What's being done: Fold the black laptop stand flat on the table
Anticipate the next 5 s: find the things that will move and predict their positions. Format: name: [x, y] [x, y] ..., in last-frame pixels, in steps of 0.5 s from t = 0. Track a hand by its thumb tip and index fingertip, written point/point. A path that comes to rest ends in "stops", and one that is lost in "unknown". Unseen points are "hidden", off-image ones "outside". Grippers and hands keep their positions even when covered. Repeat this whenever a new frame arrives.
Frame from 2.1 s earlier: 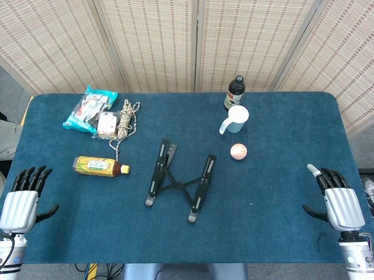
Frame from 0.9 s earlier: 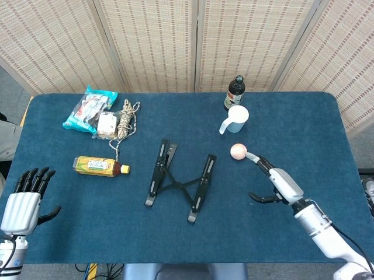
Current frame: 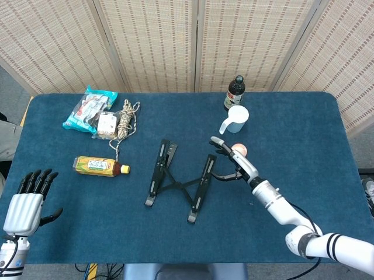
black laptop stand: [181, 180] [179, 180] [176, 184] [174, 187] stops
right hand: [210, 173]/[212, 138] [199, 173]/[199, 138] [197, 197]/[188, 155] [191, 221]/[176, 177] [189, 237]/[169, 190] [191, 240]/[172, 192] [198, 236]/[182, 187] [199, 240]/[184, 191] [200, 241]/[188, 194] [199, 243]/[188, 197] [197, 246]/[186, 200]

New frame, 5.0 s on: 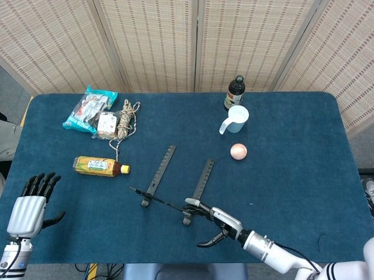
left hand: [64, 212]/[60, 176] [74, 209]/[73, 174] [105, 203]/[110, 171] [130, 204]/[138, 179] [138, 209]/[146, 189] [139, 212]/[146, 192] [137, 212]/[146, 193] [132, 209]/[140, 189] [117, 199]/[122, 175] [108, 197]/[111, 173] [105, 198]/[108, 174]
right hand: [197, 246]/[186, 200] [205, 237]/[193, 189] [215, 216]/[206, 163] [220, 207]/[213, 154] [222, 208]/[215, 155] [221, 208]/[215, 156] [221, 208]/[214, 156] [221, 214]/[212, 163] [218, 225]/[202, 179] [199, 223]/[185, 178] [192, 202]/[186, 162]

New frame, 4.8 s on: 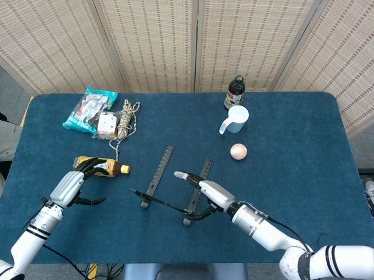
left hand: [106, 198]/[109, 174] [104, 197]/[108, 173] [114, 190]/[123, 169] [133, 181]/[146, 163] [147, 174]/[162, 155] [154, 170]/[168, 150] [150, 168]/[163, 147] [149, 168]/[162, 146] [153, 169]/[166, 148] [155, 170]/[167, 150] [156, 171]/[168, 151]
right hand: [185, 216]/[175, 173] [202, 181]/[202, 145] [220, 190]/[206, 152] [229, 197]/[204, 164] [225, 199]/[197, 170] [221, 198]/[194, 171] [211, 194]/[186, 170] [201, 197]/[177, 175] [194, 204]/[169, 183] [192, 204]/[167, 184] [189, 204]/[165, 184]

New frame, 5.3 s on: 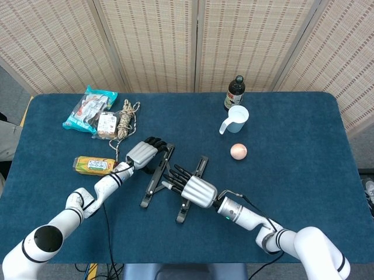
left hand: [156, 171]/[168, 152] [157, 173]/[169, 154] [159, 176]/[172, 156] [157, 175]/[169, 155] [145, 164]/[155, 141] [137, 159]/[145, 133] [131, 158]/[139, 133] [129, 159]/[137, 134] stops
right hand: [187, 203]/[162, 183] [182, 200]/[157, 179] [178, 197]/[153, 176] [180, 199]/[155, 177] [188, 202]/[159, 183] [193, 201]/[158, 185] [188, 199]/[153, 185] [186, 198]/[153, 185] [184, 196]/[153, 183] [180, 194]/[158, 183] [182, 190]/[159, 177]

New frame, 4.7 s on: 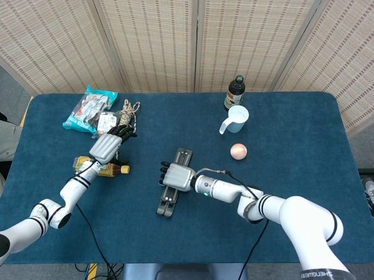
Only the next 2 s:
left hand: [129, 161]/[137, 136] [126, 161]/[133, 134] [109, 160]/[113, 133] [71, 175]/[68, 146] [59, 197]/[53, 166]
right hand: [178, 193]/[160, 183] [186, 188]/[159, 171] [215, 171]/[193, 142] [273, 175]/[265, 138] [299, 192]/[299, 155]

